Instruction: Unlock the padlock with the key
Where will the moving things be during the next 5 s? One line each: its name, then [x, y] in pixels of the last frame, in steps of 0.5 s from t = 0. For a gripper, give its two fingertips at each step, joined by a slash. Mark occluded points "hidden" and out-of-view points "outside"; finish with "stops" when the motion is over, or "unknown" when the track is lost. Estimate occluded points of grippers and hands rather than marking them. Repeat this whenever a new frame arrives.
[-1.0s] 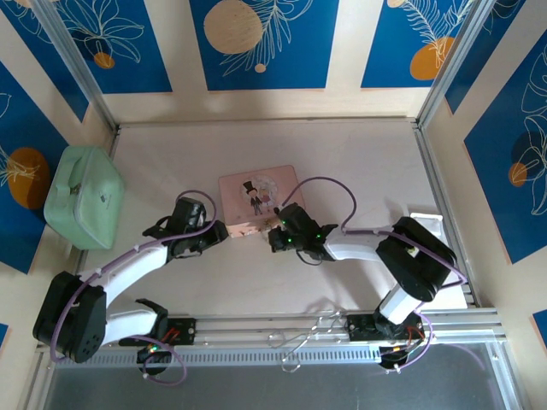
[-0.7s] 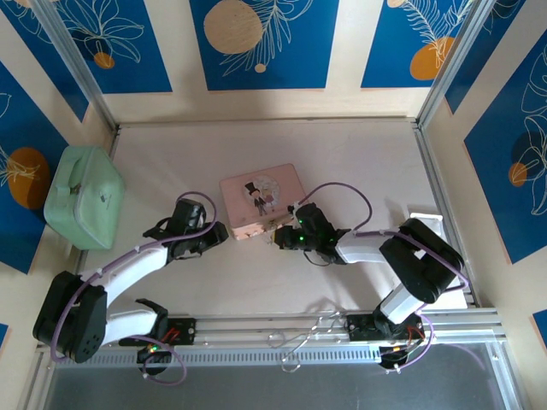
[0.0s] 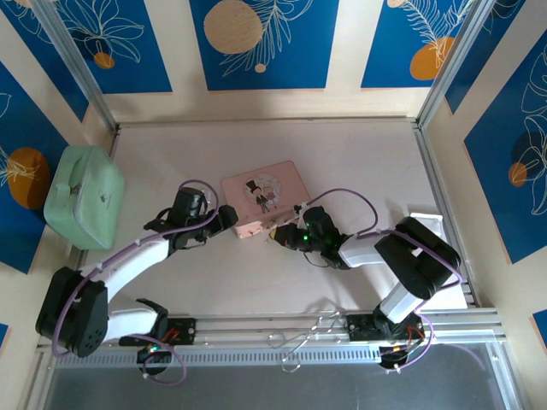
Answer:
small blue padlock: [273, 233] [273, 233] [276, 229] [279, 225] [297, 232] [324, 248] [305, 258] [299, 258] [294, 258] stops
small silver key: [268, 240] [268, 239] [270, 234] [274, 230] [292, 237] [320, 253] [302, 265] [297, 268] stops
robot's left gripper: [216, 227]/[234, 217] [222, 229]/[239, 219] [223, 226]/[239, 218] [223, 225]/[238, 217] [215, 220]/[235, 213] [200, 206]/[223, 200] [195, 224]/[217, 218] [192, 220]/[216, 213] [148, 186]/[182, 182] [138, 207]/[169, 200] [154, 199]/[184, 197]
robot's right gripper: [275, 233]/[275, 234] [275, 233]/[275, 233] [277, 228]/[278, 228] [281, 221]/[282, 221] [304, 229]/[305, 229] [329, 247]/[329, 248] [299, 264]/[299, 264] [299, 244]/[314, 251] [354, 205]/[384, 215] [367, 212]/[398, 219] [350, 195]/[378, 196]

